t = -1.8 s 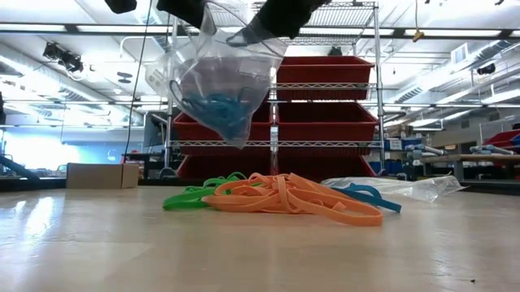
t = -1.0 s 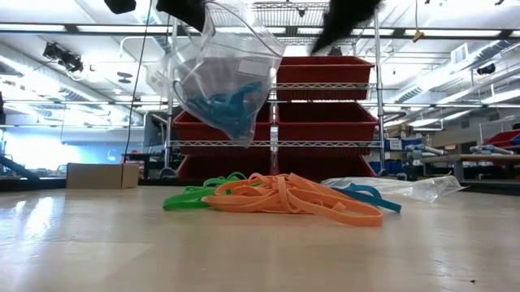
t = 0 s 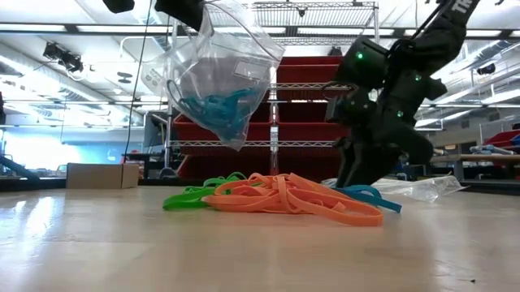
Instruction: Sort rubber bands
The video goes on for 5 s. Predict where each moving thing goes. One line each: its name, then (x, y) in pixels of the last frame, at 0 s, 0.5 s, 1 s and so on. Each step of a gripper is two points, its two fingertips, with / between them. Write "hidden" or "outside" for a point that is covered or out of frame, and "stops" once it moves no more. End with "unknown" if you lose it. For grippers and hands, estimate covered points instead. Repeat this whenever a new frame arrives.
blue rubber band: (349, 188) (315, 104) (281, 19) (238, 40) (249, 84) (247, 85) stops
blue rubber band: hidden hidden hidden hidden hidden hidden hidden hidden (315, 153) (294, 61) (269, 16)
robot's right gripper: (348, 208)/(341, 205) (336, 169)/(336, 169) (288, 30)/(288, 30) (248, 49)/(248, 49) (251, 21)/(250, 28) (321, 79)/(318, 83) (317, 187)/(315, 184) (310, 204)/(310, 203) (311, 144)/(311, 144) (297, 49)/(297, 49) (260, 7)/(260, 7)

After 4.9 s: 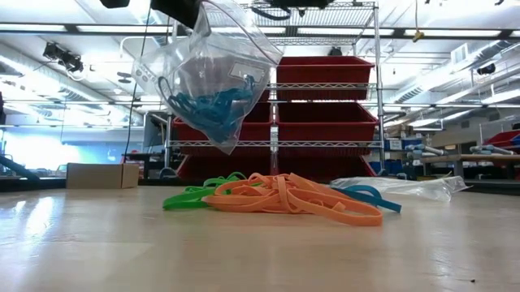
blue rubber band: (271, 11) (263, 33) (255, 55) (249, 74) (246, 75) (247, 74) (247, 74) stops
blue rubber band: hidden hidden hidden hidden hidden hidden hidden hidden hidden (302, 171) (289, 71)
robot's right gripper: (270, 3)/(270, 3) (241, 37)/(241, 37) (253, 28)/(254, 30) (308, 51)/(306, 54) (317, 152)/(314, 152) (301, 191)/(300, 190) (294, 170)/(294, 170) (301, 177)/(300, 176) (291, 194)/(291, 193) (287, 169)/(287, 169) (302, 41)/(302, 41)

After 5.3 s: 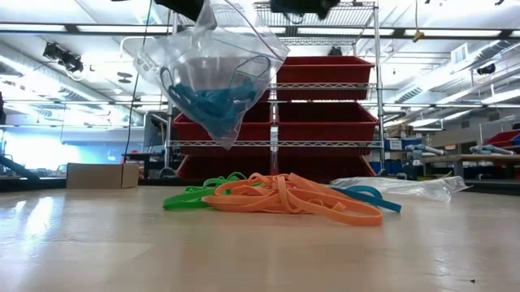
blue rubber band: (250, 71) (249, 73) (248, 75) (247, 76) (246, 77) (246, 78) (243, 79) (245, 75) (251, 69) stops
blue rubber band: (280, 11) (271, 30) (261, 49) (253, 61) (248, 70) (242, 79) (238, 82) (239, 81) (241, 78) (236, 79) (241, 78)
blue rubber band: hidden hidden hidden hidden hidden hidden (311, 162) (285, 62) (248, 22) (239, 37) (250, 62)
robot's right gripper: (271, 9)/(271, 9) (244, 37)/(244, 37) (257, 20)/(256, 24) (313, 18)/(308, 26) (331, 137)/(325, 137) (314, 207)/(311, 202) (316, 188)/(316, 188) (294, 48)/(294, 48) (255, 7)/(255, 7) (247, 30)/(247, 30) (270, 15)/(266, 22)

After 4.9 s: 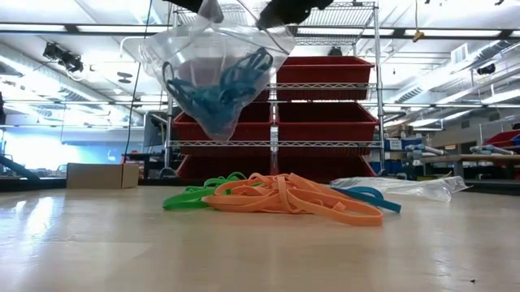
clear zip bag: (217, 68) (217, 68) (218, 67) (218, 67) (219, 67) (217, 67) (217, 67) (215, 67) (215, 67) (240, 47) (247, 58)
blue rubber band: (233, 96) (234, 96) (235, 96) (236, 95) (236, 95) (235, 95) (234, 97) (233, 96) (234, 95) (259, 74) (263, 85)
blue rubber band: (244, 88) (244, 88) (245, 88) (247, 87) (247, 87) (245, 87) (245, 88) (244, 88) (245, 87) (270, 65) (273, 77)
blue rubber band: (250, 69) (251, 70) (252, 69) (253, 68) (253, 68) (252, 69) (251, 71) (250, 70) (252, 67) (277, 42) (283, 57)
blue rubber band: (241, 78) (242, 79) (243, 78) (244, 77) (245, 77) (243, 78) (242, 79) (241, 79) (241, 76) (265, 54) (269, 67)
blue rubber band: (250, 62) (250, 64) (252, 64) (253, 63) (253, 64) (251, 65) (250, 67) (249, 66) (250, 63) (274, 40) (279, 53)
blue rubber band: (359, 195) (359, 195) (359, 195) (359, 195) (354, 182) (341, 84) (348, 130) (340, 116) (291, 6) (280, 3) (275, 14)
blue rubber band: (367, 200) (367, 200) (367, 200) (367, 200) (364, 195) (341, 92) (348, 144) (362, 199) stops
robot's left gripper: (220, 19)/(220, 19) (220, 20)/(220, 20) (219, 19)/(219, 19) (219, 19)/(219, 19) (218, 20)/(218, 20) (218, 20)/(218, 20) (218, 20)/(218, 20) (216, 19)/(216, 19) (217, 17)/(217, 17) outside (244, 22)/(244, 22)
robot's right gripper: (263, 19)/(259, 26) (327, 36)/(319, 43) (360, 129)/(352, 135) (370, 190)/(360, 193) (352, 182)/(352, 182) (337, 82)/(337, 82) (344, 125)/(344, 125) (324, 106)/(324, 106) outside outside (269, 26)/(269, 26)

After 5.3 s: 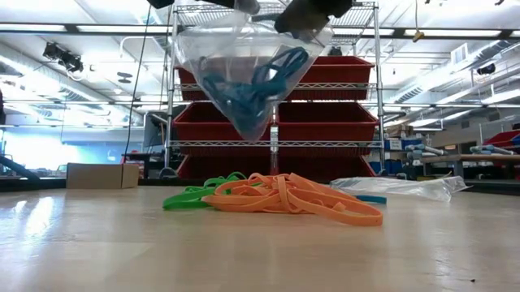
clear zip bag: (252, 65) (256, 62) (246, 71) (227, 86) (223, 94) (224, 93) (231, 89) (242, 83) (244, 81) (232, 76) (204, 88)
blue rubber band: (265, 92) (272, 90) (266, 99) (244, 118) (238, 127) (239, 126) (248, 120) (258, 112) (262, 109) (251, 104) (219, 117)
blue rubber band: (275, 84) (282, 82) (276, 91) (255, 110) (249, 119) (249, 118) (258, 112) (268, 105) (273, 102) (261, 98) (229, 111)
blue rubber band: (286, 66) (293, 63) (287, 73) (265, 95) (260, 107) (261, 105) (270, 99) (280, 90) (284, 87) (269, 84) (237, 101)
blue rubber band: (271, 75) (279, 71) (273, 80) (252, 100) (247, 110) (247, 109) (256, 103) (264, 95) (267, 92) (255, 88) (223, 103)
blue rubber band: (283, 62) (290, 59) (282, 69) (257, 90) (252, 100) (253, 99) (262, 93) (269, 85) (273, 82) (261, 79) (228, 97)
blue rubber band: (272, 21) (280, 43) (271, 71) (247, 94) (241, 104) (241, 104) (250, 100) (257, 93) (260, 91) (248, 88) (215, 102)
blue rubber band: (362, 199) (362, 199) (362, 199) (362, 199) (363, 198) (356, 174) (325, 89) (290, 29) (272, 79) (255, 87) (223, 102)
robot's left gripper: (256, 10)/(256, 10) (258, 10)/(258, 10) (243, 28)/(243, 28) (230, 43)/(230, 43) (229, 48)/(228, 48) (227, 49)/(227, 49) (238, 39)/(238, 39) (244, 32)/(244, 32) (247, 28)/(247, 28) (236, 32)/(236, 32) (204, 54)/(204, 54)
robot's right gripper: (277, 28)/(277, 28) (292, 3)/(286, 14) outside/(335, 9) (359, 143)/(351, 147) (350, 211)/(345, 208) (356, 196)/(356, 195) (323, 71)/(323, 71) (287, 12)/(287, 12) (266, 41)/(265, 42) (297, 16)/(293, 26) (285, 140)/(284, 139)

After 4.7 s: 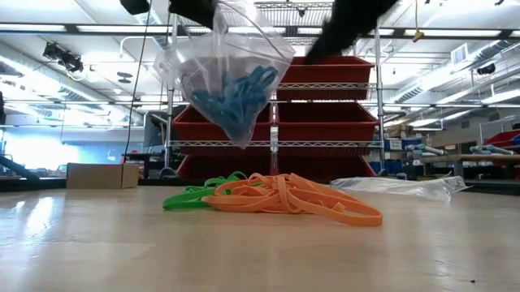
clear zip bag: (226, 74) (189, 97) (188, 92) (188, 92) (190, 92) (199, 91) (210, 89) (218, 86) (227, 83) (257, 34) (258, 24)
blue rubber band: (245, 102) (201, 127) (205, 118) (205, 119) (209, 117) (219, 118) (226, 116) (232, 113) (240, 109) (275, 55) (275, 45)
blue rubber band: (254, 96) (212, 121) (214, 113) (215, 113) (219, 111) (229, 111) (236, 109) (242, 107) (249, 103) (284, 48) (284, 39)
blue rubber band: (262, 82) (221, 114) (223, 105) (223, 105) (227, 104) (239, 102) (247, 99) (253, 97) (258, 94) (290, 36) (293, 28)
blue rubber band: (248, 87) (206, 114) (208, 107) (209, 107) (212, 106) (224, 105) (232, 103) (238, 100) (244, 97) (277, 41) (280, 32)
blue rubber band: (254, 78) (211, 109) (214, 101) (214, 101) (218, 99) (230, 98) (239, 96) (245, 95) (250, 92) (284, 32) (287, 24)
blue rubber band: (240, 86) (197, 113) (199, 106) (200, 106) (203, 105) (216, 105) (224, 102) (230, 100) (236, 97) (267, 43) (270, 32)
blue rubber band: (248, 85) (206, 114) (208, 105) (209, 105) (212, 104) (224, 104) (232, 101) (238, 99) (244, 96) (279, 38) (281, 29)
blue rubber band: hidden hidden hidden hidden (266, 118) (261, 55) (253, 54) (251, 74) (255, 86) (286, 27) (289, 20)
robot's left gripper: (225, 30)/(225, 30) (198, 57)/(198, 57) (196, 50)/(196, 50) (196, 50)/(196, 50) (195, 50)/(195, 50) (204, 44)/(204, 44) (222, 49)/(222, 49) (227, 39)/(227, 39) (232, 36)/(232, 36) outside outside
robot's right gripper: (307, 57)/(304, 63) (267, 163)/(267, 161) (250, 194)/(249, 192) (249, 197)/(249, 197) (271, 138)/(271, 138) (270, 50)/(270, 50) (255, 61)/(255, 61) (264, 58)/(263, 58) (298, 18)/(297, 24) (317, 11)/(316, 21) (303, 8)/(303, 20)

